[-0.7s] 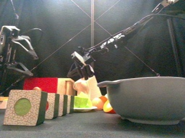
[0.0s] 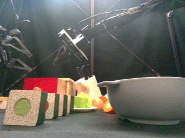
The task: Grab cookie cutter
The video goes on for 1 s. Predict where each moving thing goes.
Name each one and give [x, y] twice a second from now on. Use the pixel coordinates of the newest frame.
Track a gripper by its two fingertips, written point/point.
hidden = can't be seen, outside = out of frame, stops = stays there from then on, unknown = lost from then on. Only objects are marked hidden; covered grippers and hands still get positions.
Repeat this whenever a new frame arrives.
left gripper: [32, 56]/[32, 70] [40, 60]/[35, 71] [38, 64]/[33, 75]
right gripper: [54, 64]/[56, 65] [44, 74]/[50, 77] [43, 81]/[53, 85]

